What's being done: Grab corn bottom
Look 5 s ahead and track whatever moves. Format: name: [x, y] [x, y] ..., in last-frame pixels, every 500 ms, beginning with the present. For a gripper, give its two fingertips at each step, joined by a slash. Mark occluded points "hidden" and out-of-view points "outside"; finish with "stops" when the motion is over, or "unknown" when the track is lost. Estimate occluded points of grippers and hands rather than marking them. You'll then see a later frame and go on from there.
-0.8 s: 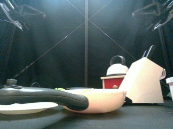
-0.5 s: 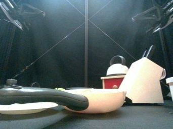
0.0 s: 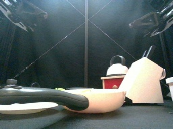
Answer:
cream frying pan with dark handle: [76, 100] [76, 100] [76, 100] [76, 100] [76, 100] [76, 100] [76, 100] [77, 99] [79, 100] [82, 100] [87, 101]
orange-yellow toy corn: [85, 96] [85, 96] [85, 96] [85, 96] [85, 96] [86, 96] [88, 96] [89, 96] [92, 96] [96, 96] [101, 95]
left gripper: [46, 17]/[47, 15] [61, 40]/[63, 38] [77, 63]/[80, 60] [81, 81]/[87, 78] [78, 93]/[87, 91] [81, 96]/[87, 93] [84, 99]/[87, 96] [85, 100]/[89, 97] [86, 102]/[93, 96] [88, 103]/[96, 96] [94, 103]/[101, 96]
right gripper: [131, 27]/[130, 25] [131, 27]/[130, 25] [132, 27]/[131, 25] [132, 27]/[131, 26] [132, 28]/[131, 26] [132, 28]/[131, 26] [132, 28]/[131, 26] [132, 29]/[131, 27] [133, 29]/[132, 27] stops

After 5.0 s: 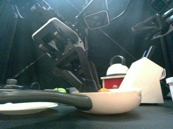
cream frying pan with dark handle: [87, 101] [90, 101] [93, 101] [94, 101] [96, 100] [97, 99] stops
orange-yellow toy corn: [102, 95] [104, 95] [108, 95] [111, 95] [113, 91] [114, 91] [115, 94] [116, 94] [116, 94] stops
left gripper: [94, 103]/[101, 96] [97, 103]/[103, 97] [101, 103]/[105, 97] [102, 105]/[105, 98] [102, 97]/[106, 91] [99, 87]/[104, 84] [99, 86]/[103, 83] [106, 92]/[107, 87] [112, 98]/[112, 91] [114, 102]/[114, 95] [114, 106]/[114, 98]
right gripper: [133, 30]/[132, 29] [133, 31]/[132, 29] [133, 32]/[132, 30] [133, 32]/[132, 30] [133, 32]/[132, 31] [133, 33]/[132, 31] [133, 34]/[132, 32] stops

